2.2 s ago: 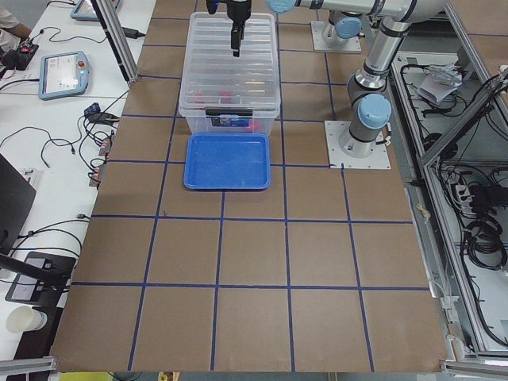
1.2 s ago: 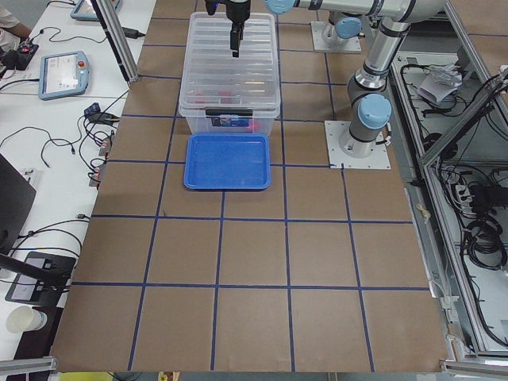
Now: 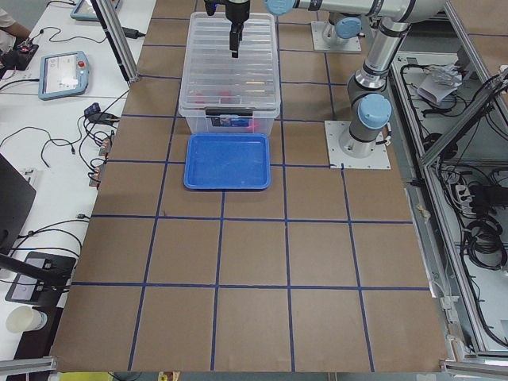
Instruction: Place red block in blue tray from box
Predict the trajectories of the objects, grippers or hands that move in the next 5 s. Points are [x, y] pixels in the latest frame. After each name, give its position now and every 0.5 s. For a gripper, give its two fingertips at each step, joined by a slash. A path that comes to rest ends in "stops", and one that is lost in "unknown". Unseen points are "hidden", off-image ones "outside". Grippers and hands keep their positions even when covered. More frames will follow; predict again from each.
clear plastic box lid: [231, 60] [231, 60] [231, 60] [231, 60] [231, 57] [231, 48] [232, 40] [232, 34] [233, 29] stops
robot's left gripper: [235, 58]/[239, 42] [235, 59]/[239, 43] [235, 59]/[239, 43] [236, 56]/[240, 41] [236, 56]/[240, 40] [236, 55]/[240, 39] [236, 55]/[240, 39] [236, 56]/[240, 40] [235, 69]/[238, 53] [232, 81]/[234, 65] [233, 90]/[235, 74]
robot's right gripper: outside [234, 7]/outside [232, 14]/[235, 3] [232, 19]/[235, 8] [232, 19]/[235, 8] [231, 14]/[234, 3] [232, 5]/outside outside outside outside outside

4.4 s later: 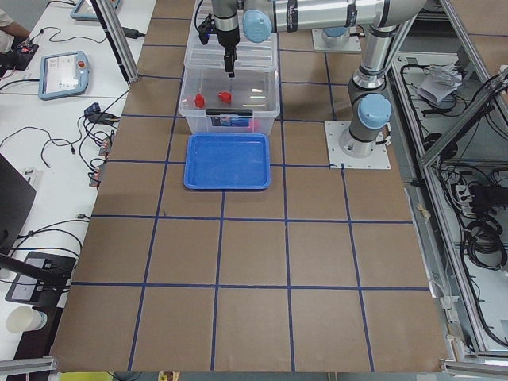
red block: hidden hidden hidden hidden hidden hidden hidden hidden hidden [215, 110] [218, 129]
robot's left gripper: [232, 79]/[234, 63] [233, 89]/[235, 73] [232, 95]/[234, 79] [230, 105]/[232, 90] [232, 116]/[233, 101] [231, 122]/[233, 107] [229, 119]/[230, 112] [221, 107]/[222, 101] [215, 89]/[216, 83] [216, 124]/[217, 116] [218, 155]/[220, 148]

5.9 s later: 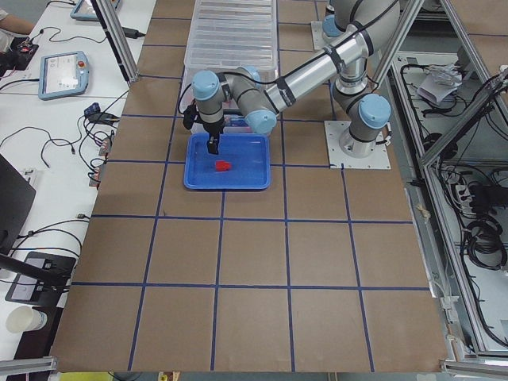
clear plastic box lid: [233, 25] [233, 25] [233, 25] [233, 26] [233, 26] [233, 27] [232, 33] [231, 43] [230, 54] [230, 58] [230, 59]
robot's left gripper: [217, 156]/[221, 137] [219, 113]/[223, 95] [231, 72]/[237, 56] [232, 59]/[238, 45] [229, 64]/[235, 49] [229, 61]/[236, 46] [231, 61]/[238, 46] [232, 61]/[238, 46] [232, 61]/[238, 46] [235, 59]/[241, 45] [238, 59]/[243, 44]
robot's right gripper: outside outside outside outside outside outside outside [237, 6]/outside [237, 12]/outside [237, 14]/[240, 2] [232, 3]/outside

